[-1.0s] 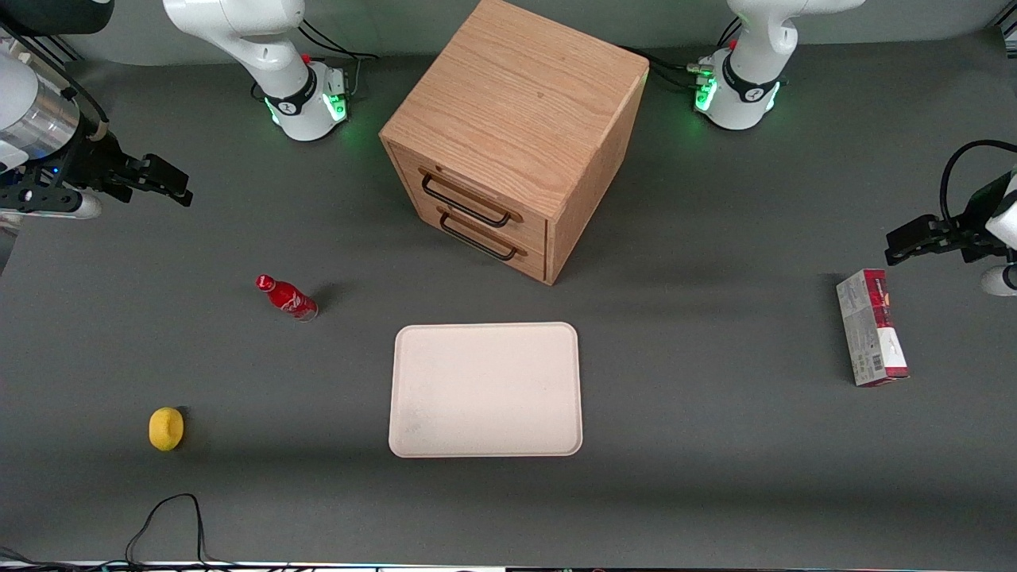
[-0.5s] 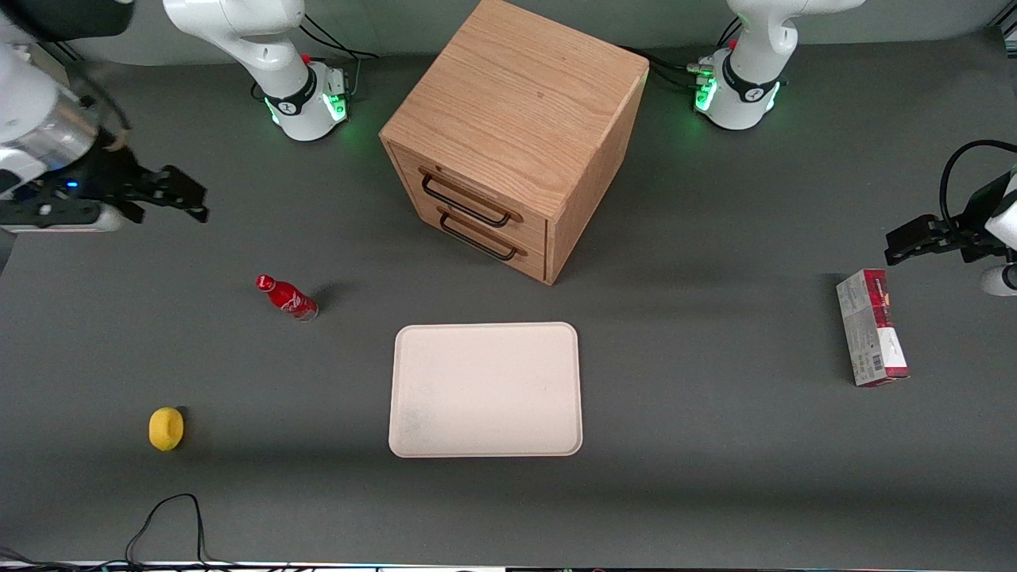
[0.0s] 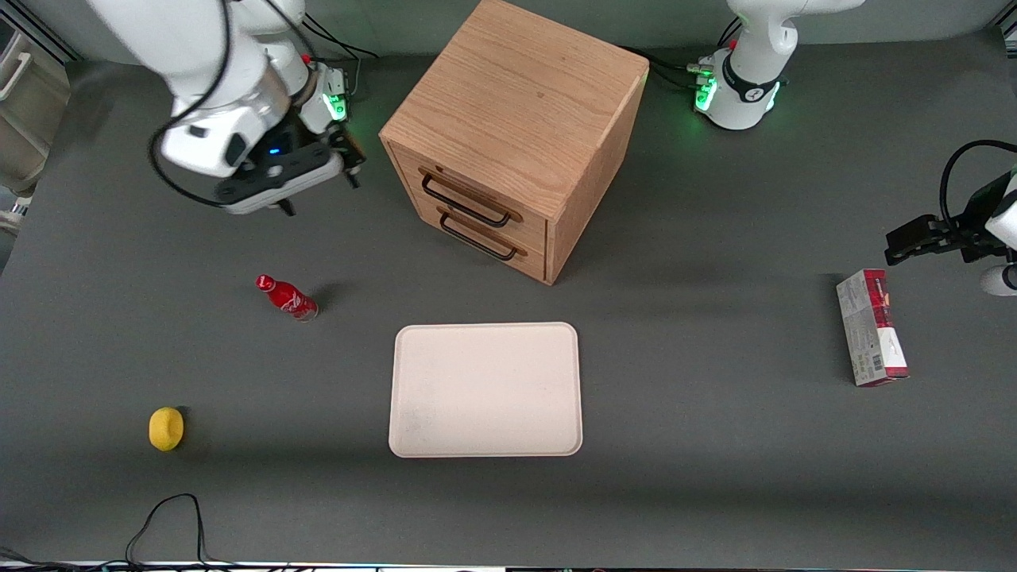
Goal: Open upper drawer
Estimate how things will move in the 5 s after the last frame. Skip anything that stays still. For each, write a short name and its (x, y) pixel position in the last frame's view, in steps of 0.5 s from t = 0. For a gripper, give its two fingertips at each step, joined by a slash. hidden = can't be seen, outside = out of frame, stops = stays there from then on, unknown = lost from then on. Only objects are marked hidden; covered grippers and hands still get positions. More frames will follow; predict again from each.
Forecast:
wooden upper drawer with black handle: (501, 141) (501, 141) (501, 141) (501, 141) (501, 141) (499, 144) (490, 158) (467, 197) (441, 239) (428, 261) (427, 262)
gripper: (294, 210)/(353, 184) (362, 193)/(413, 159) (435, 223)/(471, 183) (437, 234)/(466, 191) (439, 244)/(467, 202) (441, 255)/(467, 214) (427, 272)/(454, 231) (385, 316)/(415, 274) (341, 352)/(376, 310) (273, 380)/(318, 340) (160, 318)/(220, 295)

